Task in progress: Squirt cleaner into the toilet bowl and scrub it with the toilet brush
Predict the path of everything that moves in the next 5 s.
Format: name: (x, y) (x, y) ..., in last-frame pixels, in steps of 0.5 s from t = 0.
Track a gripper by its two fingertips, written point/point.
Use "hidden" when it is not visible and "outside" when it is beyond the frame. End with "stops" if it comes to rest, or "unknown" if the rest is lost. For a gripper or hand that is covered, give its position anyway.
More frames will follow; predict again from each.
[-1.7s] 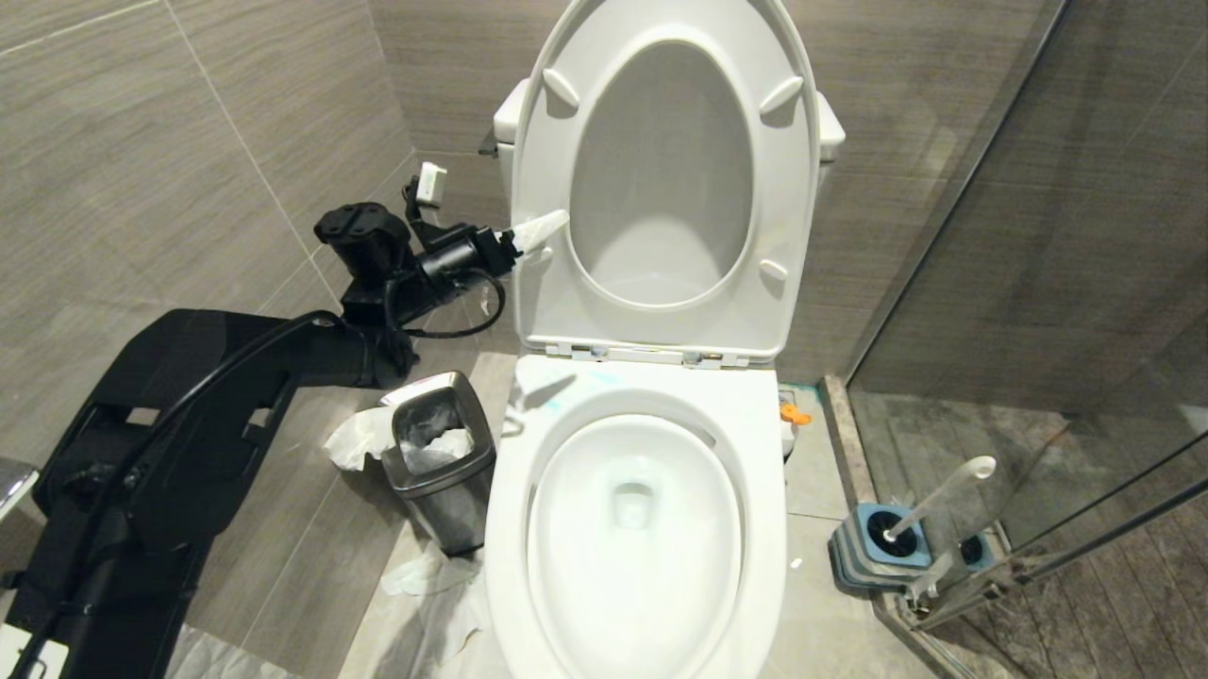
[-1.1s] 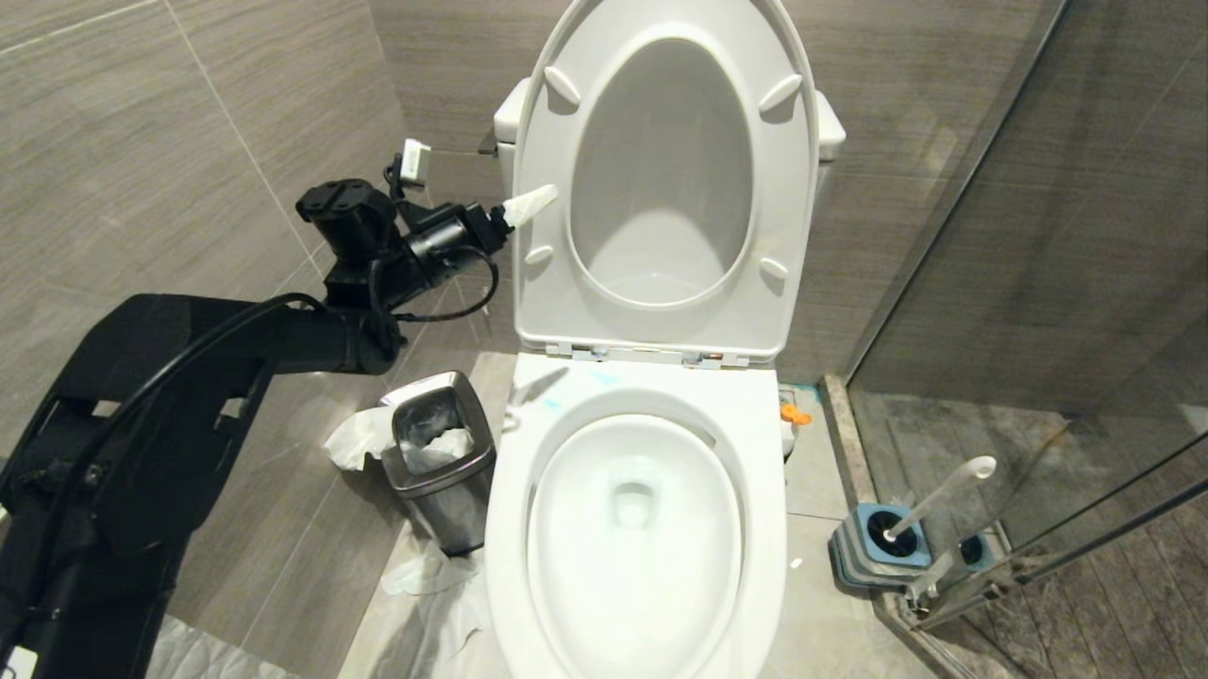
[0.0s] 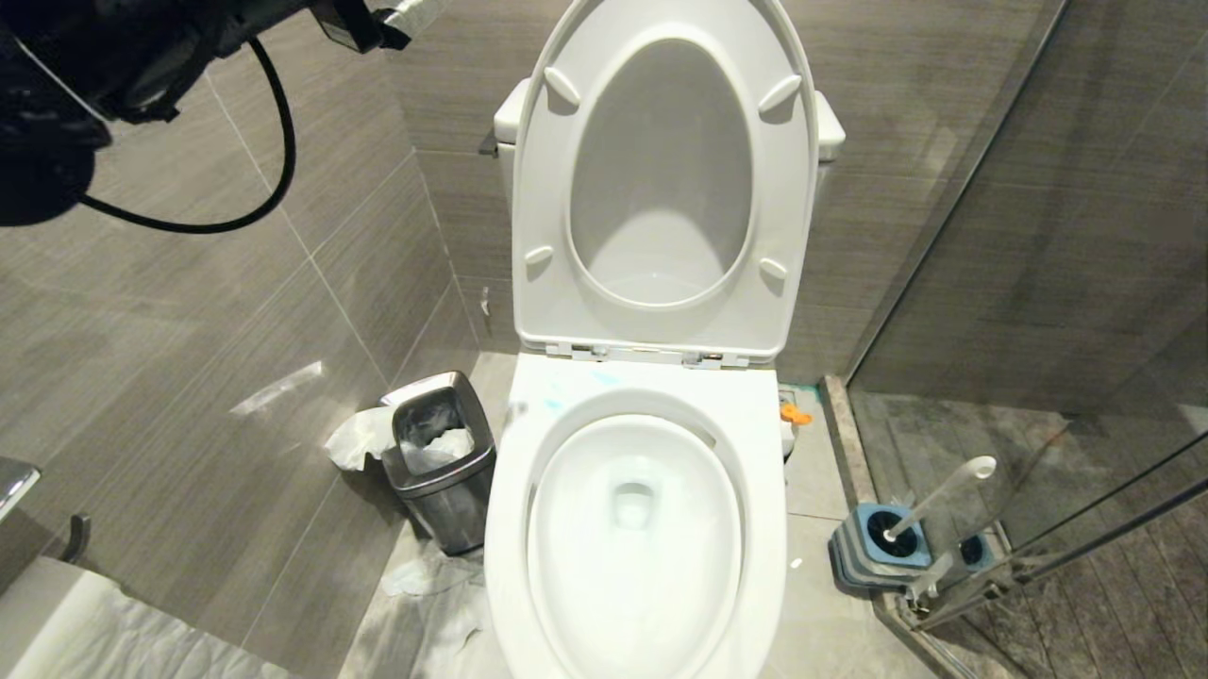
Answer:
robot's left gripper: outside (451, 33)/outside (403, 174)/(484, 156) (361, 249)/(443, 211) (380, 280)/(446, 165) (358, 258)/(425, 142) (304, 245)/(367, 98) (283, 197)/(310, 103) (170, 91)/(171, 87) outside outside

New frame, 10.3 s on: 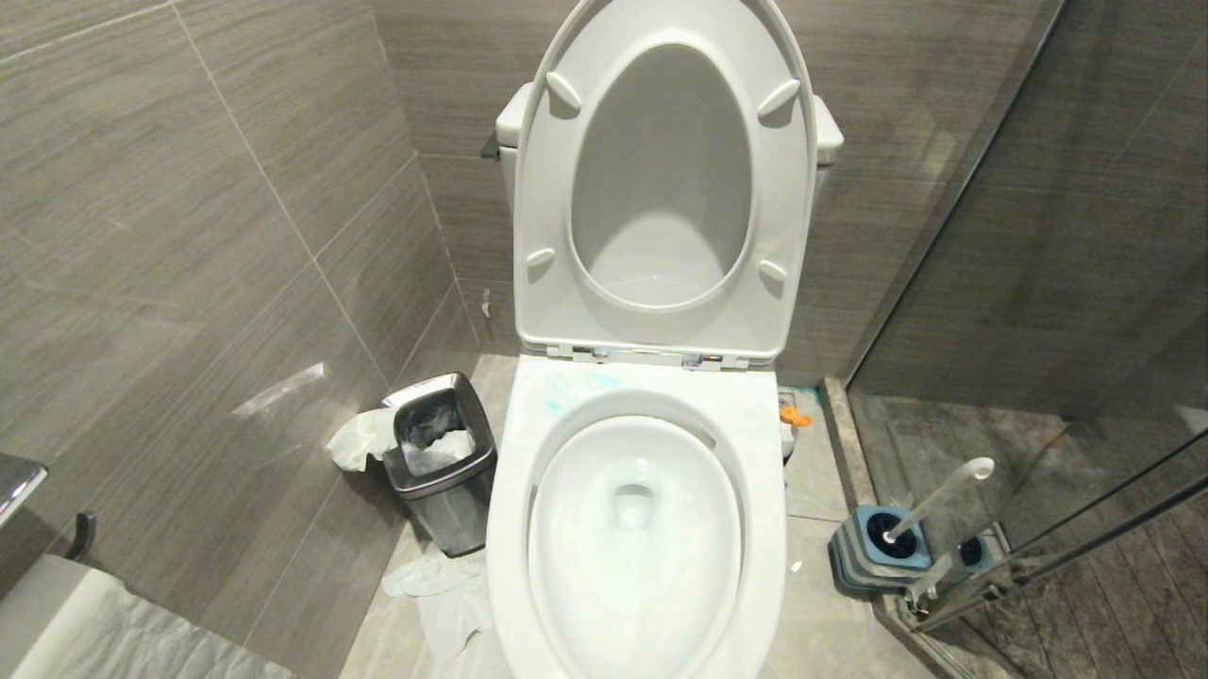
white spray bottle with orange nozzle: (781, 432) (781, 432) (781, 432) (782, 431) (789, 411) (799, 388) (812, 365) (832, 343) hidden hidden hidden

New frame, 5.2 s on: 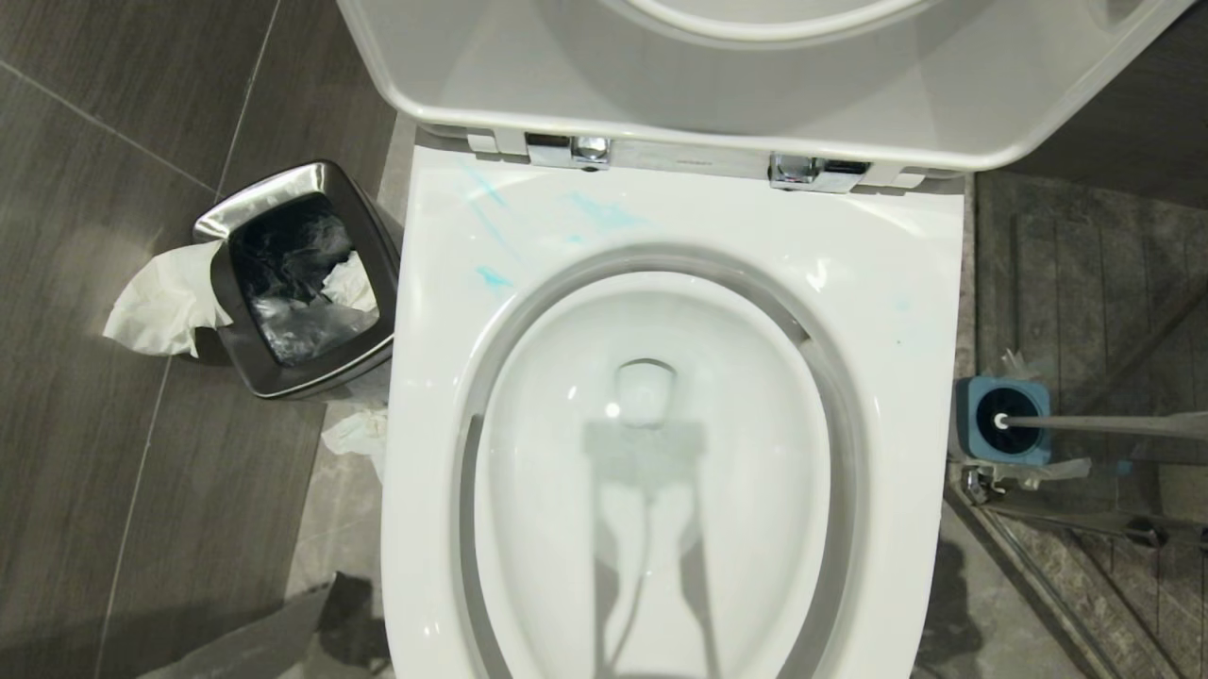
robot's right gripper: outside (1075, 514)/(1078, 514) (976, 427)/(977, 427) (946, 414)/(948, 414) (944, 418)/(945, 418) (928, 409)/(929, 409) (923, 420)/(925, 420) (913, 418)/(930, 416) (892, 416)/(949, 412) (873, 392)/(942, 386) (853, 352)/(923, 346)

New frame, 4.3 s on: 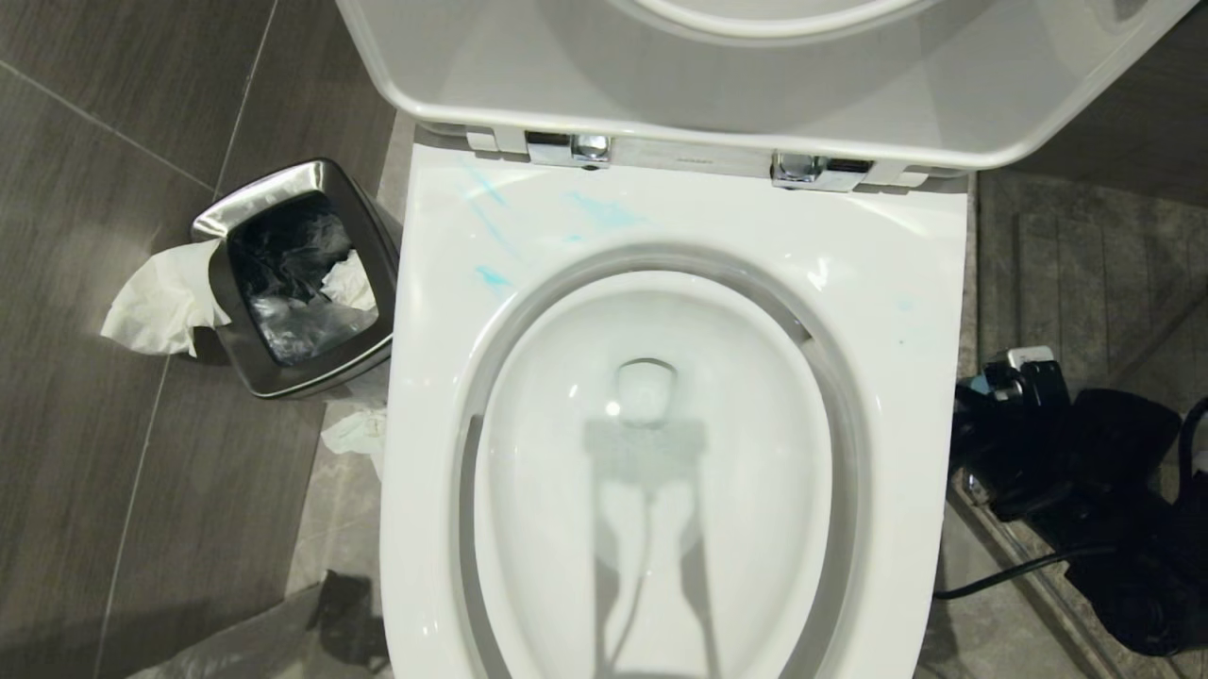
robot's right gripper: (881, 398)/(947, 393) (859, 366)/(928, 360) (840, 327)/(908, 319) (826, 303)/(894, 294) (820, 294)/(890, 278) (815, 287)/(886, 268) (813, 275)/(885, 255) (810, 272)/(880, 251) (811, 261)/(882, 240) (824, 252)/(870, 238) (834, 241)/(871, 230)

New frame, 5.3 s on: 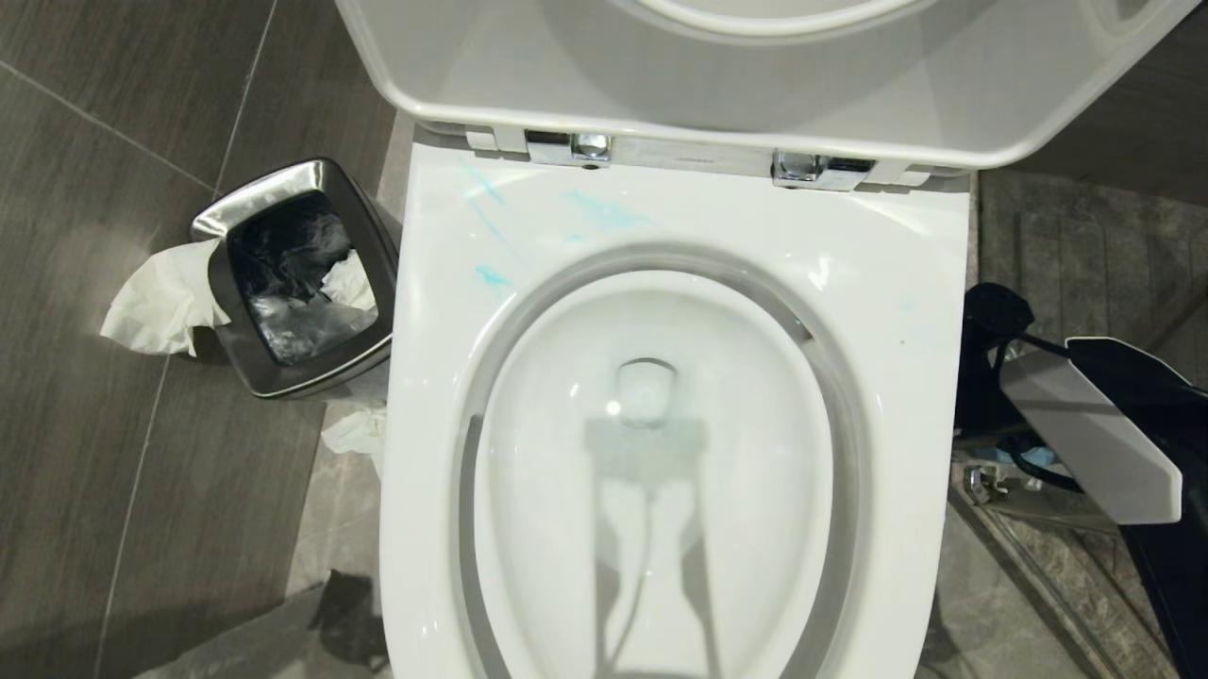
white spray bottle with orange nozzle: hidden (944, 223) (1015, 172) (1089, 123) (1120, 154) (1165, 265) (1189, 326) (1200, 347) (1202, 358) (1199, 372) (1192, 389)
robot's right gripper: (844, 230)/(882, 220) (870, 210)/(910, 200) (912, 180)/(958, 170) (991, 128)/(1047, 116) (1135, 80)/(1206, 71) outside outside outside outside outside outside

